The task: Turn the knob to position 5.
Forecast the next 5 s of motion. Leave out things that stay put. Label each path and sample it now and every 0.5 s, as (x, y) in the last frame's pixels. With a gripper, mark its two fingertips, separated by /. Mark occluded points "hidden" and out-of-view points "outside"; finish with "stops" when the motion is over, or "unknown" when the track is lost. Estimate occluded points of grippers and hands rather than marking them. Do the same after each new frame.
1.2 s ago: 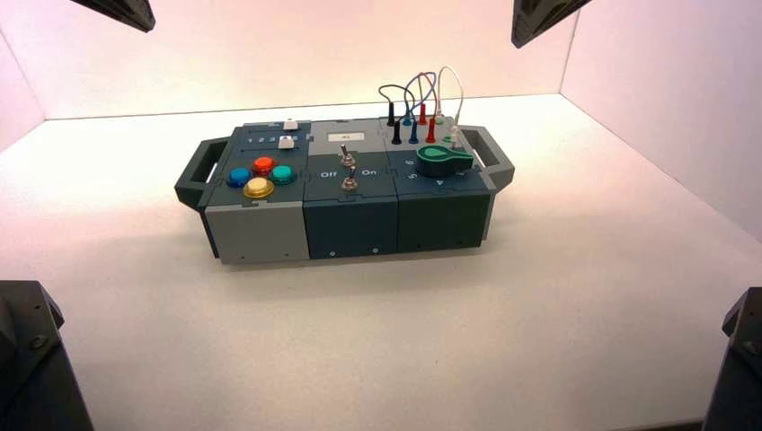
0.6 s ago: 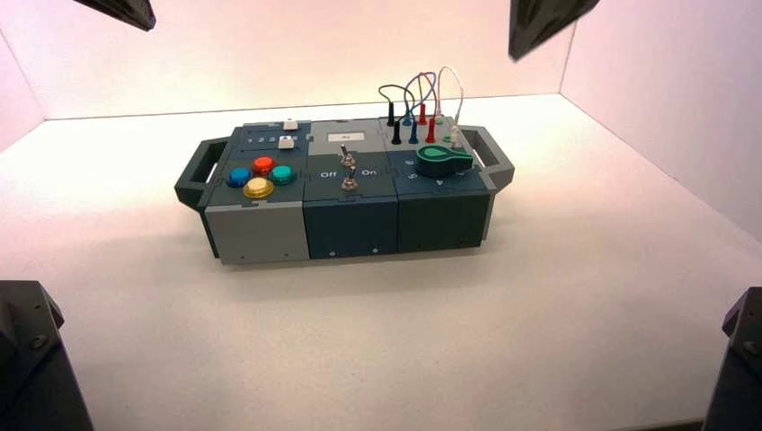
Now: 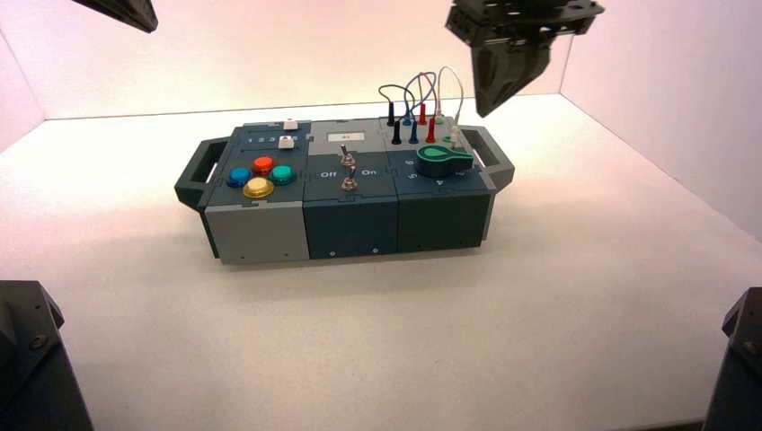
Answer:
left gripper: (150, 32)/(156, 27) (149, 8)/(155, 4) (152, 11)/(158, 7) (155, 16)/(161, 12) stops
right gripper: (479, 114)/(483, 118) (464, 136)/(469, 139) (467, 148)/(472, 150) (471, 157)/(476, 159) (468, 156)/(473, 158) (464, 154)/(469, 156) (462, 157)/(467, 158) (459, 163)/(464, 166) (444, 173)/(449, 175) (436, 166)/(441, 168) (428, 163)/(433, 165)

